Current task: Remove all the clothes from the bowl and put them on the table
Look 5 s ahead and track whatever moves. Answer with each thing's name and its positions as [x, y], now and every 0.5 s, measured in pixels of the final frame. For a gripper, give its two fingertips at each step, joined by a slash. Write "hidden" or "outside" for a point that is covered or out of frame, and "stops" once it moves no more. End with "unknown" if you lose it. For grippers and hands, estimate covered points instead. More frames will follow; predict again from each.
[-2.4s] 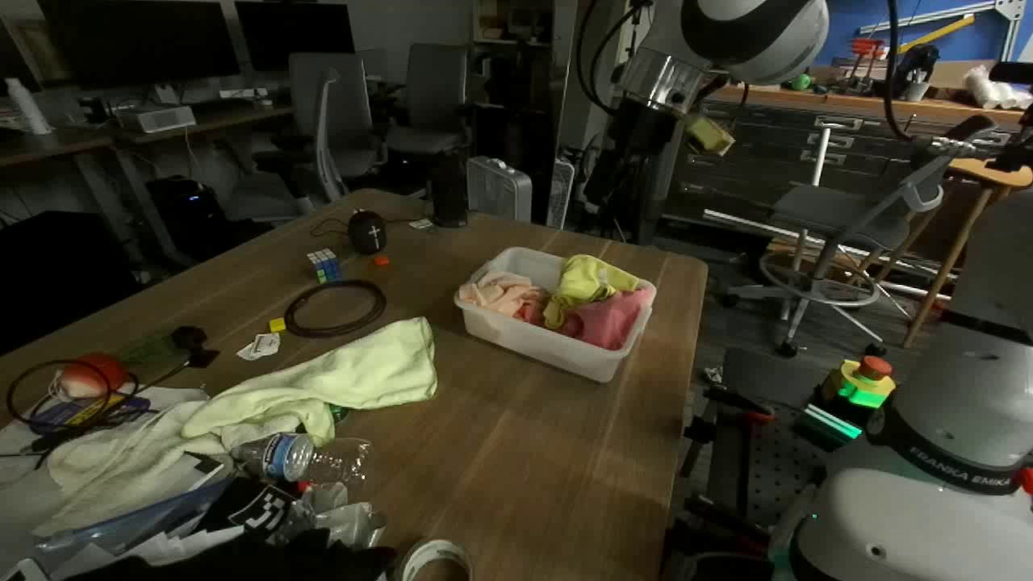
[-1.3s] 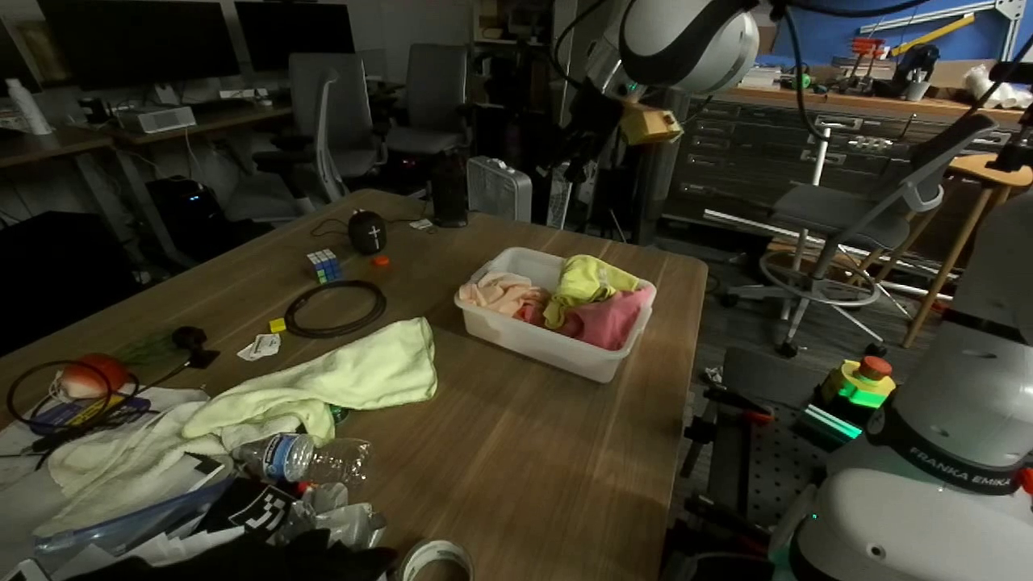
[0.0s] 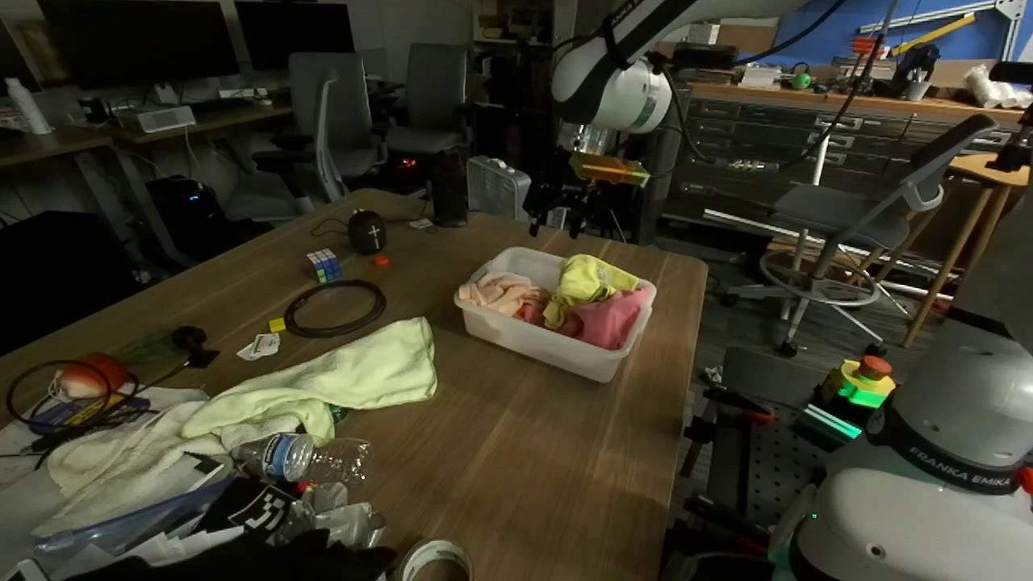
yellow cloth: [586, 287] [586, 287] [586, 287] [586, 287] [586, 288] [585, 290] [581, 293] [576, 298] [568, 288] [560, 268] [554, 236]
gripper: [572, 236]/[535, 234] [578, 262]/[539, 259] [578, 268]/[539, 265] [581, 275]/[542, 273] [589, 281]/[549, 281] [589, 281]/[550, 282] [586, 286]/[550, 288] [574, 292]/[560, 293] [559, 279]/[555, 280] [557, 236]/[553, 235] [560, 181]/[557, 180]

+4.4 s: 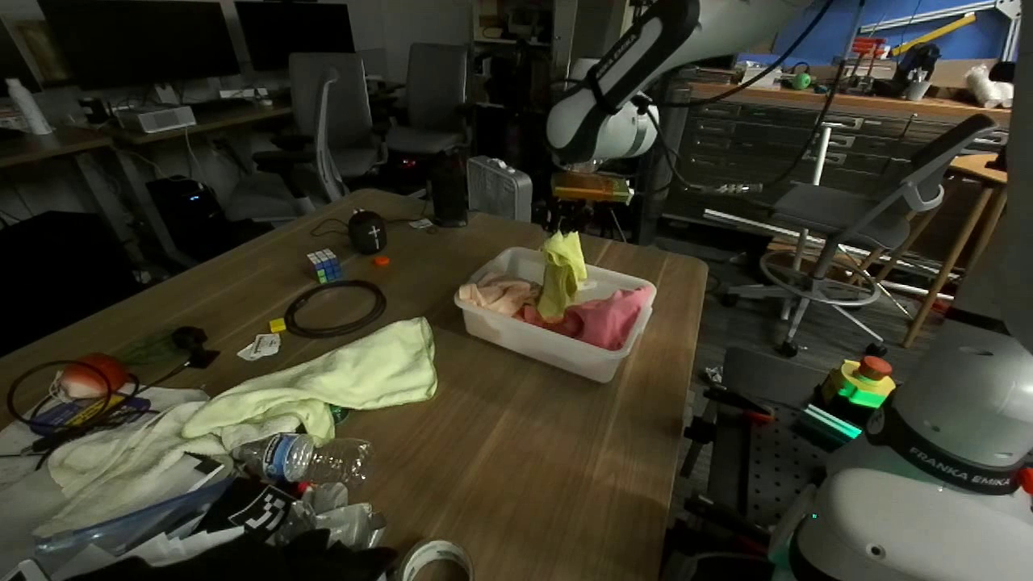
yellow cloth: [562, 274] [556, 242] [546, 221] [514, 271] [485, 320] [482, 357] [478, 393] [476, 413] stops
gripper: [556, 246]/[552, 246] [560, 189]/[556, 189] [543, 183]/[539, 183] [493, 235]/[489, 236] [482, 282]/[477, 288] [497, 274]/[483, 298] [529, 226]/[506, 246] [575, 224]/[550, 242] [610, 254]/[586, 274] [602, 272]/[578, 291] [597, 282]/[570, 300]

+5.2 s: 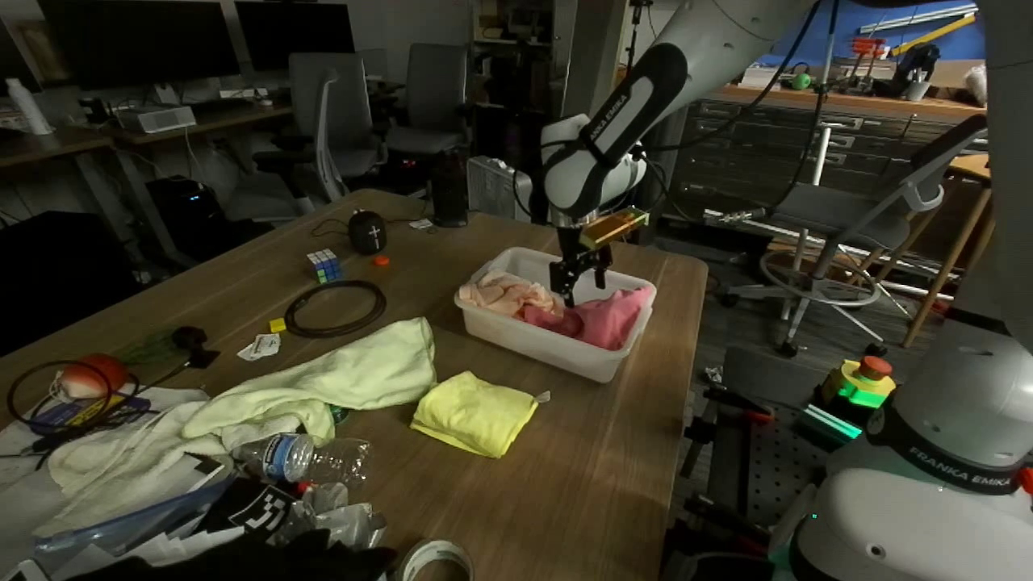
pink cloth: [596, 318] [596, 319] [594, 320] [591, 319] [585, 312] [564, 283] [544, 253] [539, 261] [533, 270] [530, 327] [524, 384]
gripper: [599, 287]/[571, 305] [606, 302]/[576, 320] [604, 306]/[573, 323] [590, 311]/[576, 319] [576, 307]/[573, 308] [554, 256]/[550, 257] [547, 194]/[543, 194] [552, 153]/[548, 153] [526, 200]/[523, 202] [508, 273]/[507, 278] [504, 326]/[504, 332]

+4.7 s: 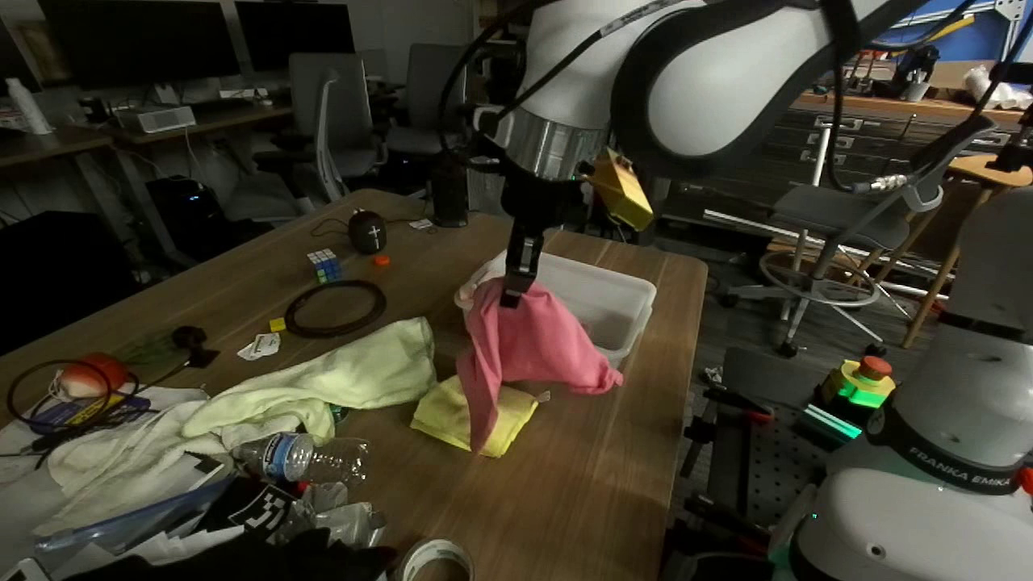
pink cloth: [529, 349] [522, 402] [514, 455] stops
gripper: [507, 294]/[506, 299] [504, 327]/[504, 338] [510, 282]/[509, 315] [544, 211]/[532, 237] [535, 196]/[517, 216] [523, 226]/[504, 242] [533, 254]/[511, 267] [533, 275]/[508, 286] [531, 286]/[504, 296] [536, 300]/[507, 310] [536, 304]/[508, 315]

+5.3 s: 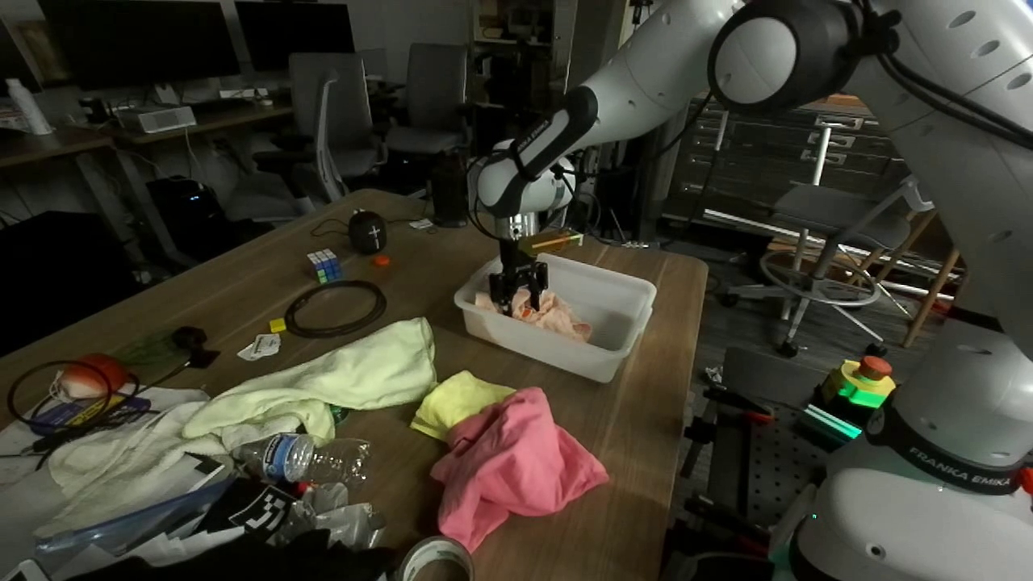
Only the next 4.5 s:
peach cloth: [533, 315] [533, 313] [516, 288] [499, 261] [482, 239] [464, 256] [446, 325] [433, 418] stops
gripper: [535, 309]/[510, 319] [524, 313]/[515, 316] [509, 292]/[506, 293] [501, 239]/[498, 241] [491, 200]/[488, 202] [476, 194]/[474, 196] [454, 256]/[452, 260] [457, 258]/[455, 279] [505, 230]/[497, 253] [538, 200]/[524, 207]

